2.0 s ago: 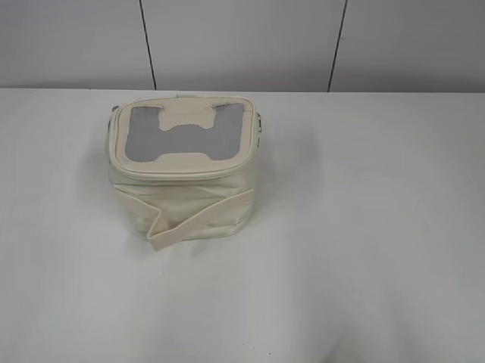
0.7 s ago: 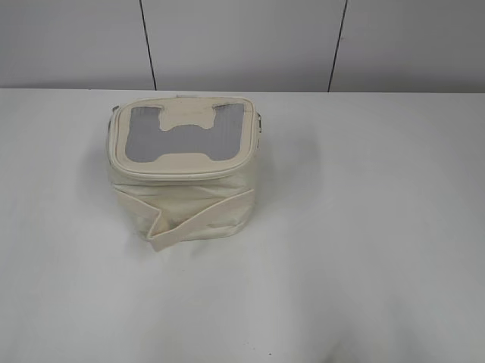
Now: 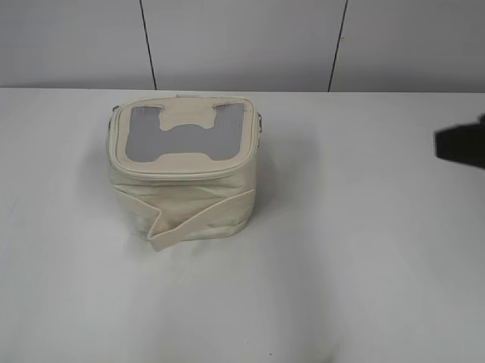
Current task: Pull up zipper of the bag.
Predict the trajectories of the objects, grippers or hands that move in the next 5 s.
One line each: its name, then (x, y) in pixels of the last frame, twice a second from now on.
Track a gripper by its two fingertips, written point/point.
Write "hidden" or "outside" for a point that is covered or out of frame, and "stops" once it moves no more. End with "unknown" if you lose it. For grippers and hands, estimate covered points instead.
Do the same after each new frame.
robot's left gripper: outside outside outside outside outside (41, 76)/(49, 75) (79, 141)/(89, 148) (111, 139)/(121, 147) (114, 133)/(124, 141) (111, 126)/(120, 134) (113, 132)/(122, 142)
robot's right gripper: (437, 139)/(472, 124) (250, 41)/(267, 36) (157, 85)/(174, 75) (162, 99)/(174, 93) (167, 99)/(168, 98) stops

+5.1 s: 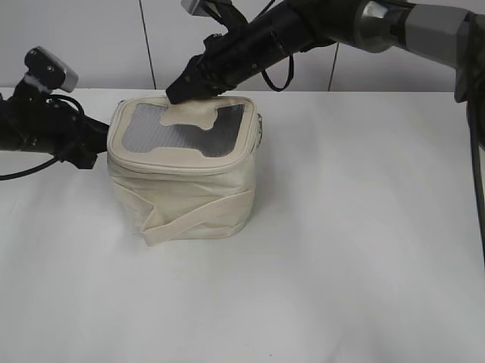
metal ring zipper pull: hidden hidden hidden hidden hidden hidden hidden hidden (104, 132) (105, 146) (107, 175)
robot's left gripper: (114, 133)/(123, 142) (120, 130)/(128, 139) (121, 124)/(129, 133) (127, 108)/(135, 117) (120, 116)/(129, 125) (124, 113)/(135, 125) (132, 118)/(132, 118) (121, 126)/(121, 126) (110, 142)/(110, 142) (90, 153)/(90, 153) (99, 185)/(99, 185)

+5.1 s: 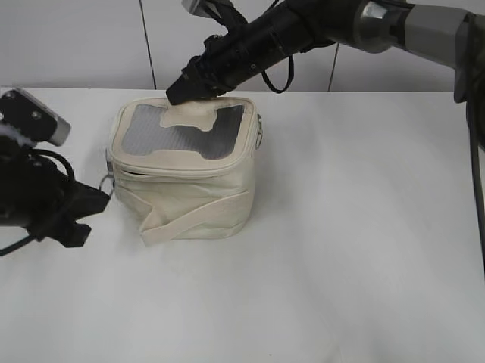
metal ring zipper pull: (108, 181) (148, 195) (165, 201) (161, 199) stops
robot's left gripper: (108, 203)/(108, 203) (175, 234)/(175, 234) (171, 216)/(182, 230) (111, 120)/(125, 125) (165, 41)/(175, 47) (207, 94)/(215, 107) (208, 110)/(209, 112) stops
robot's right gripper: (170, 99)/(171, 99) (169, 100)/(171, 100) (185, 95)/(198, 96) (271, 76)/(286, 81) (305, 127)/(322, 130) (300, 139)/(315, 140) (299, 141)/(315, 136) (277, 150)/(290, 138) (253, 155)/(267, 146) (253, 142)/(268, 134) (248, 142)/(264, 134)

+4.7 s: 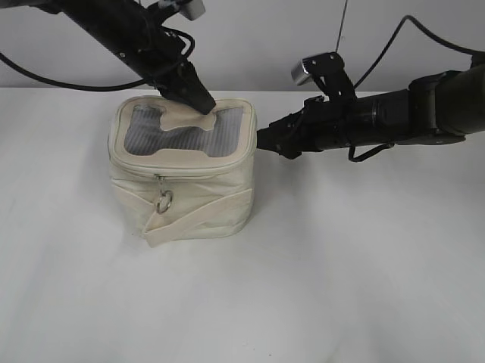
metal ring zipper pull: (163, 197) (163, 197) (165, 197) (165, 197) (166, 197) (170, 195) (168, 184) (168, 189) (164, 191) stops
metal ring zipper pull: hidden hidden (256, 141) (257, 143) (264, 151) (232, 185) (179, 188) (176, 195) (186, 193) stops
robot's left gripper: (209, 109)/(210, 110) (209, 109)/(210, 110) (208, 108)/(209, 109) (208, 108)/(209, 109) (208, 108)/(209, 109) (209, 105)/(210, 106) (218, 102)/(220, 103) (220, 92)/(230, 95) (166, 57)/(179, 56) outside/(7, 68) outside
robot's right gripper: (253, 140)/(268, 132) (246, 146)/(262, 138) (243, 148)/(249, 145) (244, 147)/(244, 147) (260, 169)/(261, 169) (253, 211)/(253, 210) (157, 204)/(158, 204) (158, 258)/(177, 246) (290, 229)/(323, 222) (472, 263)/outside outside

